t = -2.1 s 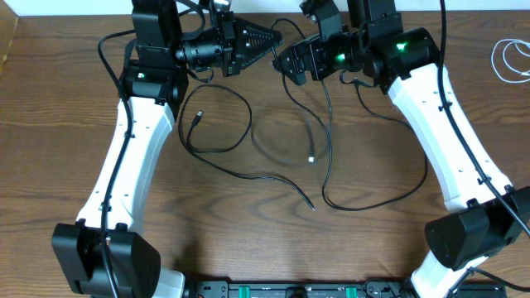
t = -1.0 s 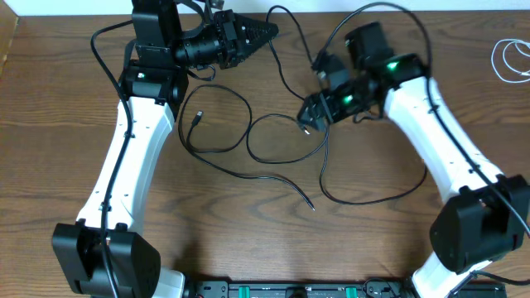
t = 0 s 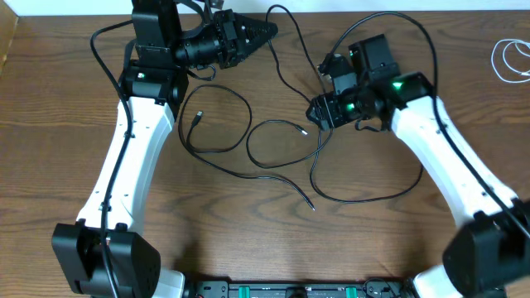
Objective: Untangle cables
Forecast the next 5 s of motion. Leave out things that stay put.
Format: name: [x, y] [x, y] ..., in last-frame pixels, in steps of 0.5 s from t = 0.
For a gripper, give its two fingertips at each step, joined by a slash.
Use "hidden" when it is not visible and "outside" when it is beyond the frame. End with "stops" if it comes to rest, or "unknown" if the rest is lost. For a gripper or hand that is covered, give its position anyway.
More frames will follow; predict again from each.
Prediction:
long black cable: [325, 134] [325, 134] [323, 131] [357, 106] [418, 88] [467, 100] [473, 118] [480, 137] stops
robot's left gripper: [274, 29]/[275, 29] [274, 29]/[275, 29] [274, 29]/[275, 29] [269, 36]/[281, 24] [268, 40]/[282, 28] [268, 39]/[282, 27] [267, 41]/[282, 29] [266, 41]/[281, 30] [243, 69]/[269, 55] [161, 124]/[196, 105] [111, 148]/[140, 119]
robot's right gripper: [307, 114]/[329, 106] [315, 114]/[352, 103] [313, 115]/[313, 115] [369, 62]/[369, 62] outside outside outside outside [501, 44]/outside [361, 58]/[394, 56] [249, 115]/[272, 91]

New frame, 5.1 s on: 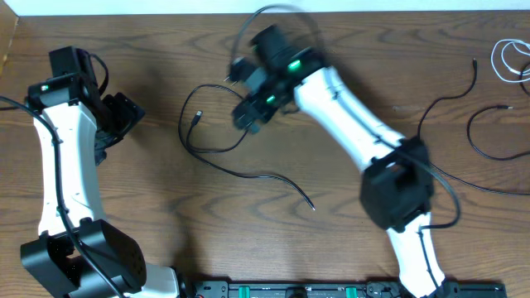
shorter black cable: [230, 147] [230, 147] [230, 147] [239, 148] [269, 132] [316, 123] [332, 138] [327, 156] [325, 154] [325, 139] [357, 92]
robot's left gripper: [107, 151]/[136, 121] [97, 157]/[125, 125] [96, 157]/[123, 126] [96, 157]/[124, 126] [103, 155]/[130, 123] [126, 135]/[155, 106] [130, 131]/[159, 103] stops
robot's right gripper: [233, 127]/[255, 101] [205, 178]/[218, 147] [204, 171]/[214, 150] [216, 159]/[216, 159] [272, 62]/[272, 62] [369, 30]/[369, 30] [321, 123]/[322, 123] [300, 166]/[308, 162] [290, 173]/[306, 165] [301, 161]/[301, 161] [359, 54]/[359, 54]

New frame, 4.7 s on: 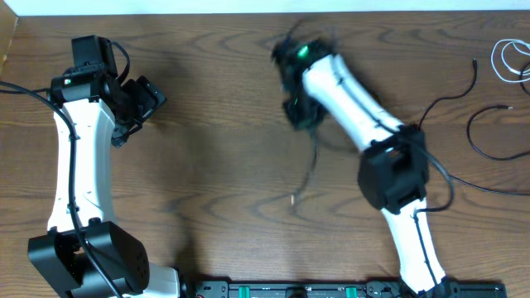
shorter black cable: [325, 132] [379, 65] [501, 85] [520, 111] [522, 120] [514, 117] [505, 114] [507, 114] [508, 114] [509, 114] [513, 112]
robot's left gripper: [130, 130]/[159, 102] [130, 130]/[159, 102] [130, 130]/[159, 102] [129, 129]/[158, 101] [129, 129]/[158, 101] [130, 129]/[159, 101] [170, 107]/[207, 92] stops
robot's right gripper: [309, 124]/[309, 124] [410, 29]/[410, 29] outside outside outside outside [409, 36]/[442, 37] [397, 78]/[454, 69] [401, 95]/[459, 85] [400, 71]/[457, 62] [417, 127]/[471, 124]

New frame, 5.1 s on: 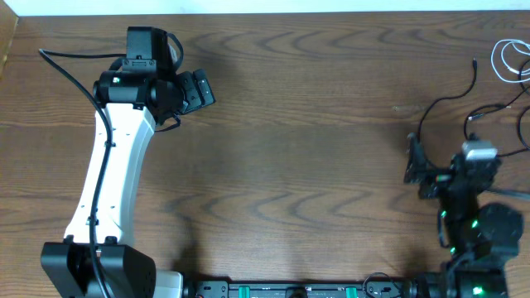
robot's left gripper: [173, 107]/[210, 92] [173, 107]/[210, 92] [173, 107]/[210, 92] [173, 107]/[210, 93] [166, 112]/[204, 99] [153, 124]/[195, 119] [149, 162]/[191, 160] [150, 170]/[191, 168] stops
robot's right gripper: [412, 139]/[465, 135] [397, 163]/[444, 160] [394, 167]/[439, 164] stops

